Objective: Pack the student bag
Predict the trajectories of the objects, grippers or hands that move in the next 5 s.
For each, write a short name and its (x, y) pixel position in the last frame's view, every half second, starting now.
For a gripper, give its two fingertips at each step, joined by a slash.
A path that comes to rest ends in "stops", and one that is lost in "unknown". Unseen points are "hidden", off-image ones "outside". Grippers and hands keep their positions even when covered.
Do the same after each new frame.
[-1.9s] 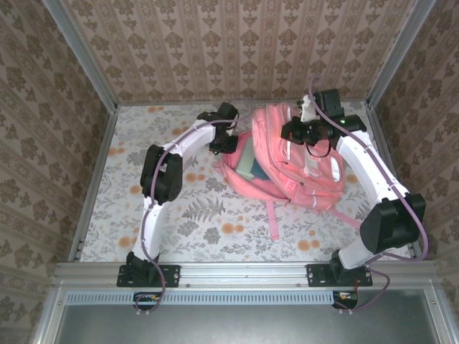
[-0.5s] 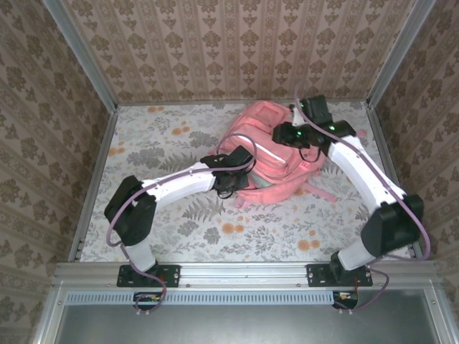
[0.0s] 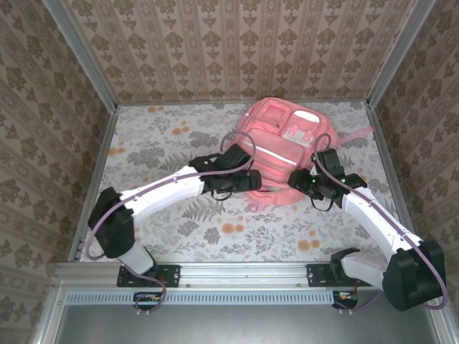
pink backpack: (283, 151) (283, 151) (280, 150) (255, 150) (240, 152) (241, 152) (243, 151) (246, 149) stops
robot's left gripper: (232, 186)/(255, 183) (226, 151)/(243, 149) (240, 151)/(242, 151) (221, 168)/(221, 167) (238, 188)/(239, 188) (264, 175)/(268, 173) (242, 172)/(259, 166) (212, 193)/(223, 186) (223, 188)/(226, 185) (226, 176)/(226, 176) (226, 174)/(226, 174)
robot's right gripper: (291, 182)/(301, 187) (290, 180)/(301, 188) (289, 180)/(294, 184) (286, 170)/(286, 170) (277, 145)/(283, 147) (296, 135)/(322, 141) (287, 158)/(309, 161) (264, 182)/(283, 182) (255, 192)/(273, 191) (249, 196)/(262, 194) (244, 193)/(253, 192)

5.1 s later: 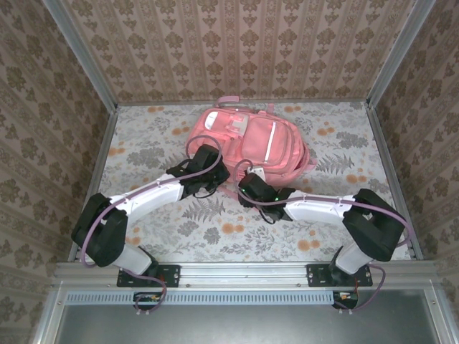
pink backpack: (247, 146) (247, 146) (244, 147) (238, 148) (232, 149) (226, 151) (223, 151) (219, 152) (216, 153) (212, 154) (209, 156)
robot's left gripper: (226, 174)/(226, 174) (226, 175)/(226, 175) (223, 173)/(223, 173) (199, 174)/(199, 173) (186, 172)/(186, 172) (171, 168)/(183, 158) (197, 201)/(207, 191) (206, 192)/(206, 192) (197, 192)/(197, 192) (189, 189)/(189, 189) (166, 187)/(174, 179)
robot's right gripper: (243, 192)/(252, 191) (241, 186)/(246, 186) (246, 185)/(246, 185) (265, 188)/(265, 188) (261, 195)/(261, 195) (227, 205)/(227, 205) (217, 205)/(217, 205) (216, 205)/(216, 205) (236, 200)/(236, 200) (243, 192)/(243, 192) (224, 205)/(224, 205)

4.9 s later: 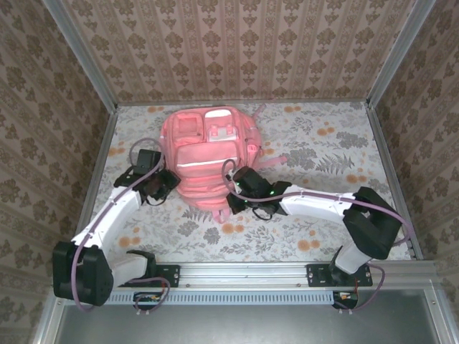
pink backpack: (209, 156) (208, 157) (207, 158) (208, 158) (210, 160) (209, 159) (208, 159) (208, 160) (202, 166) stops
robot's left gripper: (172, 187)/(177, 182) (173, 205)/(181, 195) (188, 212)/(197, 198) (191, 200)/(191, 200) (181, 197)/(181, 197) (196, 204)/(203, 192) (201, 205)/(206, 196) (197, 197)/(197, 197) (182, 202)/(182, 202) stops
robot's right gripper: (229, 200)/(229, 200) (208, 209)/(208, 209) (207, 209)/(207, 209) (208, 208)/(208, 208) (234, 205)/(234, 205) (221, 204)/(221, 204) (218, 207)/(218, 207) (223, 206)/(223, 206) (248, 193)/(248, 193) (254, 178)/(254, 178) (263, 165)/(275, 164)

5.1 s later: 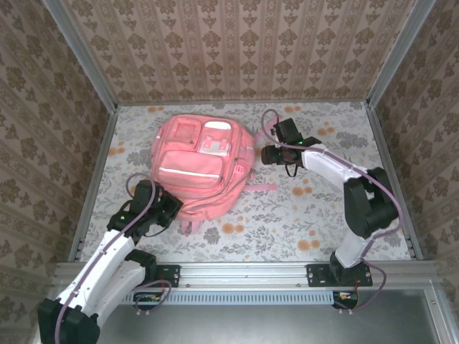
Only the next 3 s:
pink backpack: (201, 166) (207, 162) (213, 159) stops
robot's left gripper: (180, 205)/(180, 205) (207, 201)/(207, 201) (203, 183)/(226, 171) (119, 182)/(145, 170) (122, 178)/(147, 171) (138, 165)/(162, 163) (138, 163)/(163, 162)
robot's right gripper: (266, 157)/(280, 156) (288, 147)/(312, 149) (299, 157)/(327, 160) (308, 169)/(336, 170) (309, 162)/(335, 163) (310, 158)/(335, 159) (310, 157)/(335, 158)

